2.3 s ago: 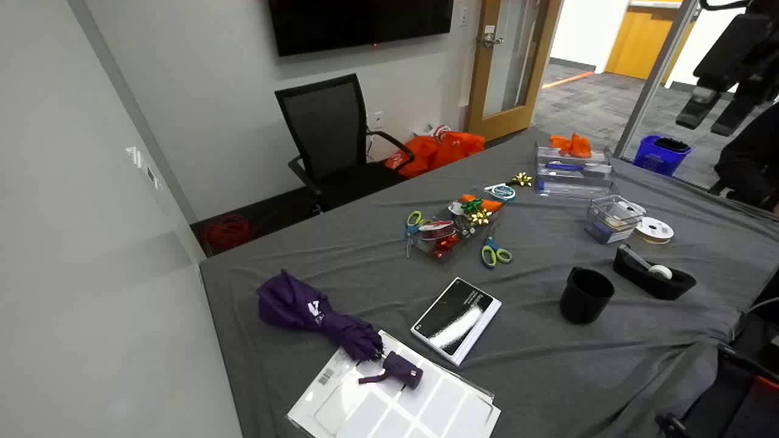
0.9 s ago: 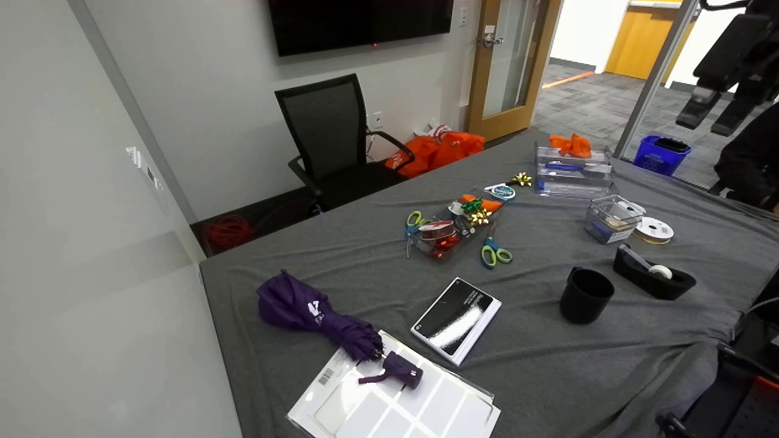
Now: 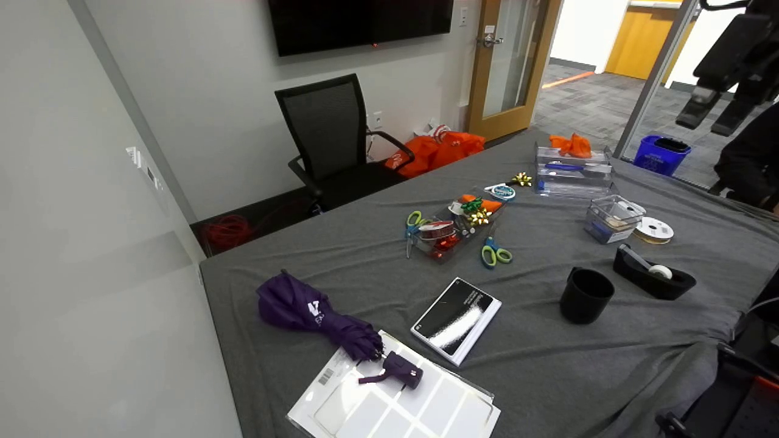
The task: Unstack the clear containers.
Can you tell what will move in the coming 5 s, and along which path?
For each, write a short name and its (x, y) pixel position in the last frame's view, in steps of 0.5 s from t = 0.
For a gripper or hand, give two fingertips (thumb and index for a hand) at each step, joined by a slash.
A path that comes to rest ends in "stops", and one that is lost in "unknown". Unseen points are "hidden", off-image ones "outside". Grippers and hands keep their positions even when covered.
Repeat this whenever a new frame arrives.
human hand: outside outside (772, 195)/(766, 201) outside outside (773, 150)/(777, 164) (771, 153)/(776, 168) (769, 158)/(776, 172) (770, 145)/(776, 160) (772, 127)/(777, 141) (761, 151)/(769, 164)
gripper: (717, 128)/(687, 122) (717, 128)/(687, 122) (717, 128)/(687, 122) (717, 128)/(687, 122) (717, 128)/(687, 122) (714, 127)/(684, 120) (682, 124)/(648, 118) (675, 135)/(644, 136) (669, 128)/(642, 131) (669, 128)/(642, 131) (654, 153)/(632, 157)

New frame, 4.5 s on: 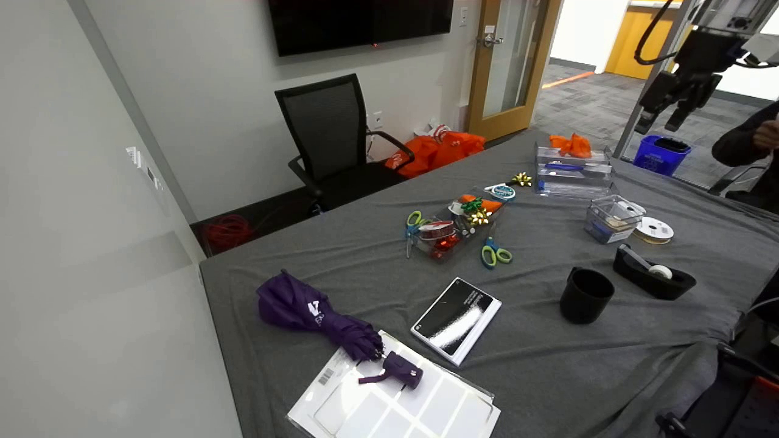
human hand: (773, 125)/(778, 140) (762, 150)/(769, 163) (754, 169)/(763, 182) (753, 179)/(764, 192) (753, 186)/(764, 197) stops
gripper: (669, 127)/(642, 131) (655, 151)/(633, 155) (638, 178)/(617, 184) (625, 190)/(604, 197) (622, 197)/(599, 203) (620, 203)/(595, 208) (616, 206)/(594, 210) (607, 209)/(598, 211) (606, 209)/(601, 210) (611, 205)/(595, 210) (603, 216)/(599, 218)

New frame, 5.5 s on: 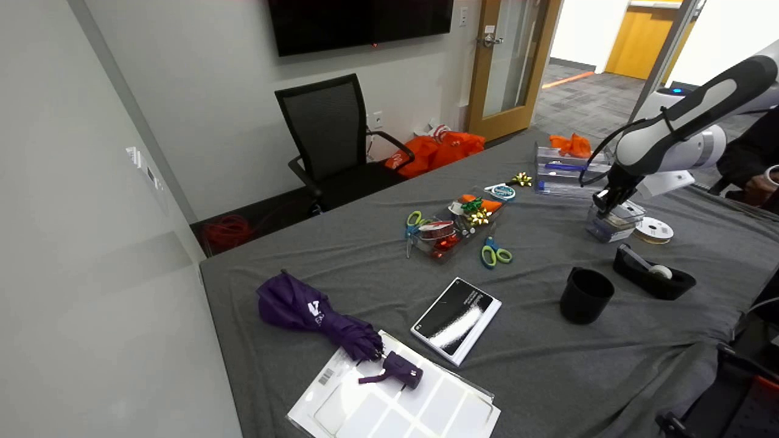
clear container with blue and beige items: (615, 218) (610, 213) (607, 212) (605, 213) (605, 214) (605, 214) (606, 213) (607, 210) (608, 205) (609, 191) (600, 187)
human hand: (762, 178)/(773, 189) (761, 178)/(773, 189) (759, 179)/(771, 190) (757, 183)/(769, 194) (754, 187)/(766, 198) (753, 189)/(765, 200) (752, 189)/(764, 200) (756, 180)/(767, 191) (763, 166)/(774, 178) (769, 144)/(777, 158) (755, 147)/(764, 161)
gripper: (603, 215)/(601, 216) (609, 201)/(607, 202) (609, 197)/(608, 197) (613, 197)/(603, 203) (616, 195)/(596, 207) (615, 200)/(595, 212) (607, 207)/(597, 213) (603, 209)/(602, 210) (606, 201)/(605, 202) (609, 184)/(608, 185) (607, 173)/(606, 173)

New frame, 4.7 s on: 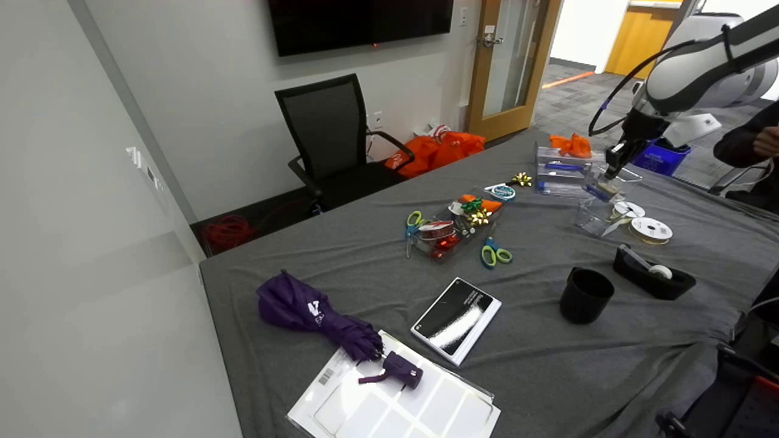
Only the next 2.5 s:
clear container with blue and beige items: (610, 183) (592, 192) (582, 213) (585, 219) (580, 229) (579, 230)
human hand: (772, 133)/(778, 147) (742, 159)/(753, 173) (733, 179)/(746, 192) (735, 182)/(749, 196) (748, 173)/(762, 186) (766, 152)/(774, 166)
gripper: (611, 175)/(610, 176) (594, 180)/(593, 180) (581, 205)/(581, 206) (580, 215)/(580, 216) (589, 212)/(581, 218) (602, 192)/(586, 206)

